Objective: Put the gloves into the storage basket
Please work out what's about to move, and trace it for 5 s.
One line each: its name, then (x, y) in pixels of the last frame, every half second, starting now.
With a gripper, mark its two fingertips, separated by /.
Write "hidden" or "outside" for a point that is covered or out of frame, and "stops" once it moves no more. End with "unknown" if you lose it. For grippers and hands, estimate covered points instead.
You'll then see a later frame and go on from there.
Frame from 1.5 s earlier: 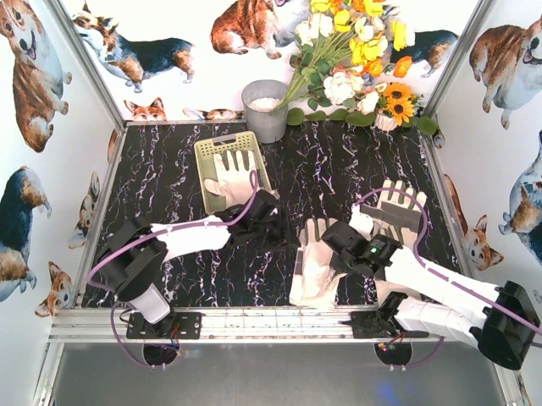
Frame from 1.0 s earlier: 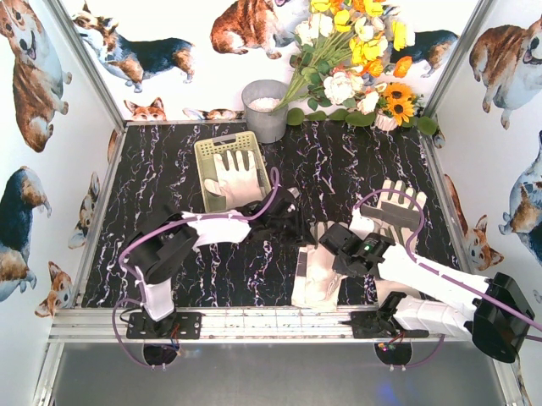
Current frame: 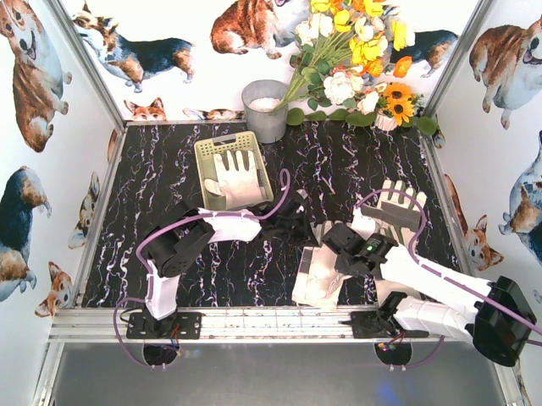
cream work glove: (321, 266) (321, 266) (321, 266) (322, 266) (316, 265) (313, 262) (310, 260) (302, 260) stops
robot's left gripper: (319, 245)/(319, 245) (319, 235)/(319, 235) (315, 241)/(315, 241) (311, 245)/(311, 245) (303, 244)/(307, 245) (315, 245)/(315, 245) (311, 252)/(311, 252) (300, 251)/(302, 251) (296, 245)/(299, 246) (279, 253)/(287, 253) (282, 255)/(288, 255)
robot's right gripper: (343, 267)/(343, 267) (335, 264)/(336, 264) (335, 272)/(335, 272) (334, 273)/(334, 273) (329, 273)/(330, 273) (324, 270)/(325, 270) (319, 260)/(338, 261) (321, 251)/(346, 257) (316, 260)/(338, 269) (310, 261)/(327, 270) (316, 268)/(318, 269)

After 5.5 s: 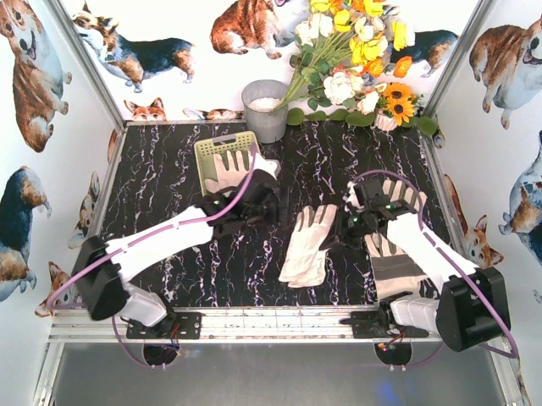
cream work glove: (308, 244) (312, 232) (304, 229) (301, 228) (298, 227) (283, 204) (259, 161) (262, 139) (265, 135) (264, 139) (266, 148)
cream glove with grey band: (311, 249) (314, 236) (306, 232) (303, 231) (300, 230) (285, 208) (260, 163) (262, 142) (266, 139) (266, 141) (269, 148)
robot's left gripper: (274, 216)/(292, 218) (284, 217)/(307, 225) (304, 226)/(328, 242) (298, 232)/(312, 243) (301, 240)/(301, 240) (286, 218)/(287, 218) (259, 163)/(259, 163) (264, 141)/(264, 140) (270, 136)/(270, 136) (264, 143)/(264, 143) (256, 147)/(260, 133)
robot's right gripper: (321, 249)/(322, 250) (323, 233)/(324, 233) (312, 226)/(313, 226) (306, 226)/(307, 226) (302, 219)/(313, 228) (317, 180)/(334, 200) (300, 168)/(305, 191) (279, 146)/(275, 174) (273, 118)/(264, 143) (268, 129)/(268, 130) (265, 135)/(265, 135)

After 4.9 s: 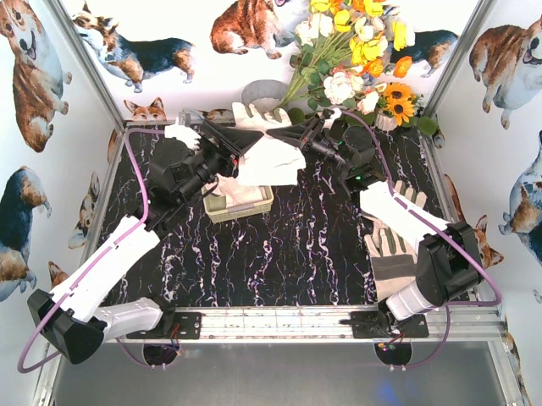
cream work glove: (267, 146) (261, 151) (252, 151) (238, 165) (237, 166) stops
cream glove with grey band: (269, 146) hidden hidden hidden (239, 167) stops
robot's left gripper: (258, 148)/(262, 134) (249, 143)/(252, 136) (244, 150)/(244, 149) (233, 167)/(234, 167) (231, 168)/(231, 168) (231, 167)/(232, 167) (224, 171)/(232, 168) (205, 156)/(219, 152) (210, 166)/(219, 165) (214, 165)/(223, 164) (210, 172)/(220, 173)
robot's right gripper: (266, 133)/(266, 134) (263, 141)/(263, 142) (251, 143)/(252, 143) (241, 165)/(241, 165) stops

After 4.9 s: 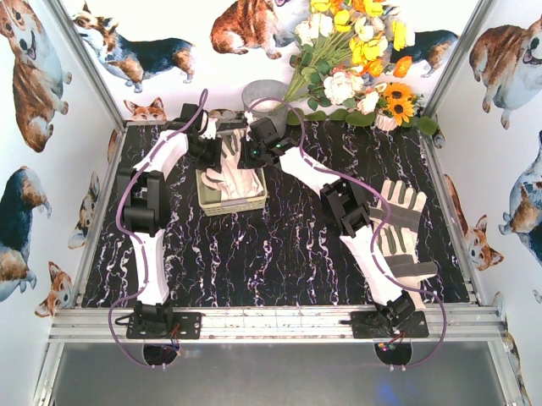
cream work glove: (234, 167) (233, 167) (232, 167) (232, 167) (230, 165) (229, 163) (227, 161) (226, 160) (226, 159) (226, 159) (220, 158)
cream glove with grey band: (235, 167) (235, 167) (234, 167) (233, 167) (232, 166) (231, 164) (229, 162) (229, 161) (229, 161) (229, 161) (223, 159)
robot's left gripper: (211, 171)/(220, 171) (210, 173)/(219, 174) (213, 176)/(213, 176) (207, 170)/(207, 170) (203, 168)/(213, 169) (192, 173)/(207, 168) (198, 187)/(201, 186) (198, 195)/(198, 195) (199, 200)/(206, 199) (185, 178)/(200, 174) (177, 166)/(194, 161)
robot's right gripper: (239, 166)/(240, 166) (238, 166)/(239, 166) (237, 166)/(238, 166) (234, 164)/(235, 164) (236, 165)/(237, 165) (233, 162)/(234, 162) (227, 155)/(228, 155) (224, 150)/(224, 150) (223, 150)/(224, 151) (227, 146)/(227, 146) (220, 142)/(220, 143)

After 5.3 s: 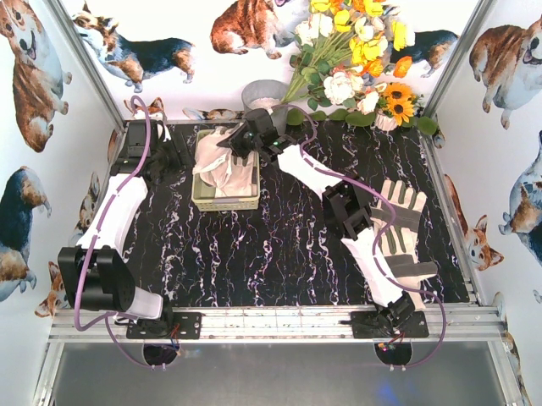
cream work glove: (217, 157) (215, 157) (219, 159) (223, 161) (225, 165) (227, 166) (230, 168) stops
cream glove with grey band: (219, 159) (218, 159) (222, 160) (226, 163) (228, 165) (230, 167) (232, 168) (232, 168) hidden hidden hidden
robot's left gripper: (177, 166)/(194, 161) (179, 168)/(195, 163) (190, 172)/(204, 168) (212, 168)/(218, 167) (223, 167)/(225, 166) (224, 172)/(226, 171) (223, 171)/(226, 170) (237, 153)/(240, 153) (252, 161)/(254, 161) (227, 139)/(241, 137) (195, 179)/(214, 176)
robot's right gripper: (219, 145)/(219, 145) (219, 150)/(219, 150) (226, 157)/(227, 158) (232, 163)/(232, 163) (234, 168)/(235, 168) (232, 167)/(243, 169) (246, 139)/(261, 139) (278, 154)/(292, 155) (306, 152)/(321, 156) (355, 176)/(374, 184) (364, 239)/(382, 244)

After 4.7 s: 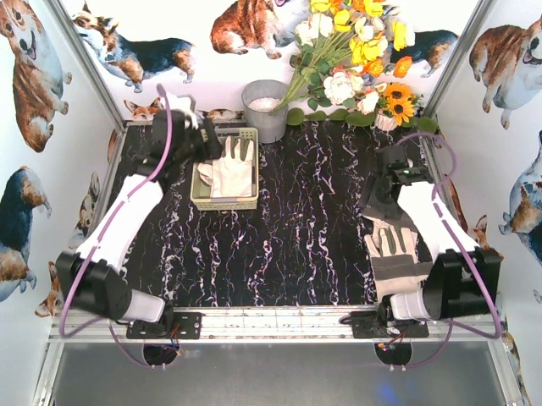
cream glove with grey band: (397, 267) (399, 267) (399, 266) (358, 262) (300, 257) (287, 255) (292, 257) stops
cream glove with grey band: (396, 218) (396, 218) (396, 218) (392, 215) (390, 214) (390, 214) (390, 214) (390, 214) (390, 214) (384, 212) (373, 207)
robot's left gripper: (205, 147)/(224, 144) (190, 184)/(209, 180) (187, 193)/(205, 188) (202, 204)/(219, 201) (216, 213)/(232, 211) (250, 233)/(262, 234) (272, 254)/(280, 256) (281, 259)/(290, 263) (262, 210)/(282, 214) (232, 198)/(253, 198) (227, 198)/(247, 197)
robot's right gripper: (364, 207)/(383, 214) (365, 241)/(379, 245) (369, 245)/(369, 245) (341, 232)/(341, 232) (269, 228)/(270, 228) (290, 231)/(299, 235) (295, 255)/(299, 257) (305, 262)/(311, 264) (334, 210)/(352, 215) (357, 203)/(376, 206) (366, 207)/(371, 208)

